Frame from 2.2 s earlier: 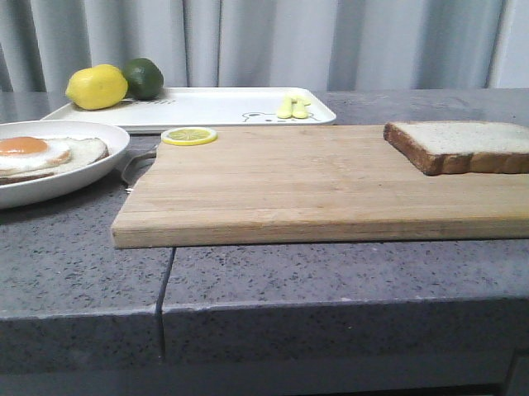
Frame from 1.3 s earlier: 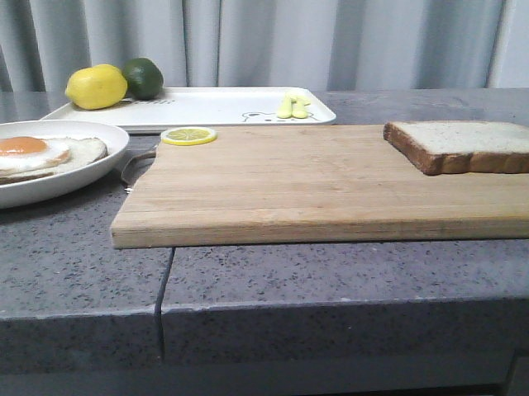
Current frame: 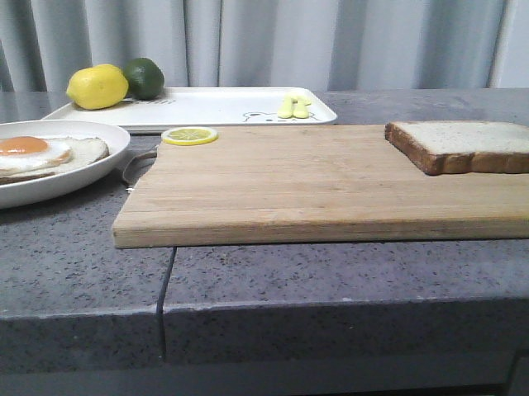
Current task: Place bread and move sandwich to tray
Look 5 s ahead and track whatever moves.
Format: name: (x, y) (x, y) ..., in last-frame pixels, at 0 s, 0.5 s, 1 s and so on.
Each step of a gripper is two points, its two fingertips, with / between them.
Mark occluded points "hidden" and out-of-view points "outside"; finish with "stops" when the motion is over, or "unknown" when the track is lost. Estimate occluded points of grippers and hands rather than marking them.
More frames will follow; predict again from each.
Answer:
plain bread slice: (468, 147) (468, 147) (468, 147) (468, 147) (468, 147) (464, 146) hidden hidden (71, 34) (54, 59) (37, 95)
robot's right gripper: outside outside outside outside outside outside outside outside outside (99, 41)/(107, 53) (95, 85)/(104, 96)

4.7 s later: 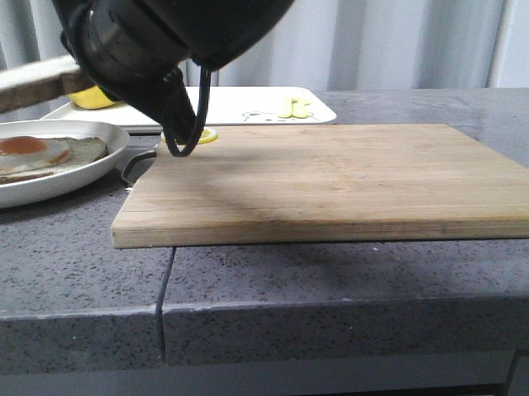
plain bread slice: (38, 83) (37, 106) (38, 116) (40, 117) (45, 123) (51, 128) stops
robot's right gripper: (94, 64)/(103, 75) (94, 87)/(103, 98) (95, 90)/(104, 101) (91, 86)/(111, 106) (105, 56)/(142, 88) outside outside outside outside stops

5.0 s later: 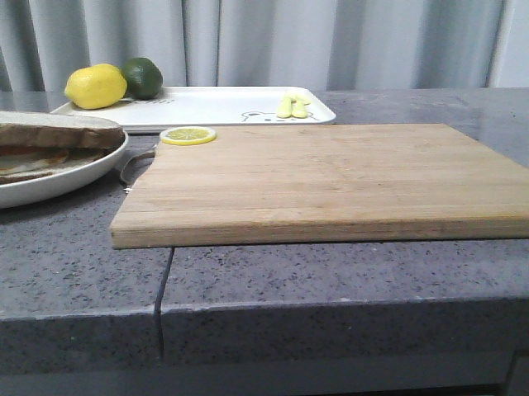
plain bread slice: (53, 130) (53, 130) hidden hidden hidden hidden hidden (214, 60) (215, 71) (215, 82) (216, 87)
round white plate: (43, 163) (43, 163) hidden hidden hidden (117, 2) (170, 50) (203, 82) (203, 91) (203, 100) (203, 104)
bread slice with fried egg: (41, 158) (41, 158) hidden hidden hidden hidden hidden (201, 80) (201, 89) (202, 98) (202, 101)
robot's left gripper: outside outside outside outside outside (64, 1)/outside (147, 57)/(148, 56) (149, 94)/(150, 93) (148, 111)/(149, 110) (147, 111)/(149, 110) (144, 114)/(158, 100)

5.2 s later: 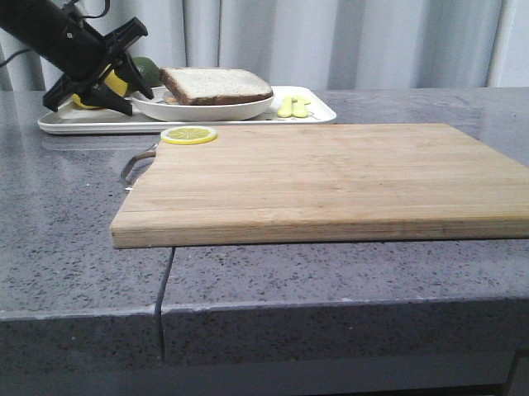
robot's left gripper: (139, 113)/(156, 99) (110, 40)/(130, 29) outside outside outside outside outside outside outside outside outside

